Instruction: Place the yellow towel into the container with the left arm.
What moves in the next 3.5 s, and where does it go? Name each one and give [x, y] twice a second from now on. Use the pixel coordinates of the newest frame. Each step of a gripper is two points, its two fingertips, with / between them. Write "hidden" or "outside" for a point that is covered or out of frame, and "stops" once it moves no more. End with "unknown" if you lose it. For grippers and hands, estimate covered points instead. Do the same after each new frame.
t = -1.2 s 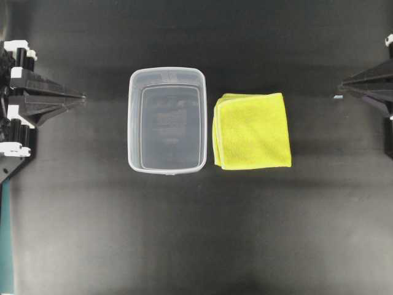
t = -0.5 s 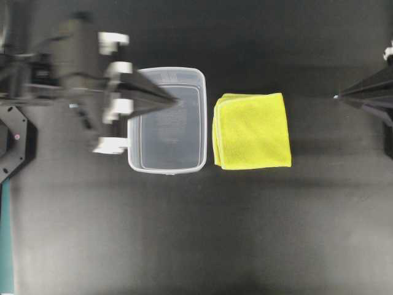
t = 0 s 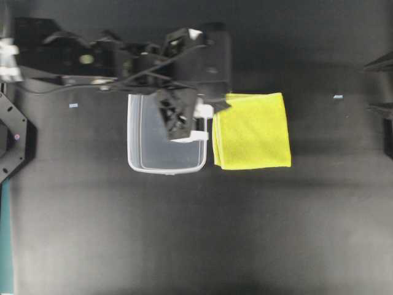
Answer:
yellow towel: [252, 132] [252, 132] [254, 130] [259, 127] [209, 113] [167, 109] [160, 117] [157, 122]
left gripper: [216, 111]/[214, 93] [256, 127]/[252, 96] [254, 132]/[253, 113] [255, 124]/[255, 119] [202, 109]/[201, 104] [160, 104]/[159, 98] [159, 113]/[157, 96] [163, 120]/[158, 87]

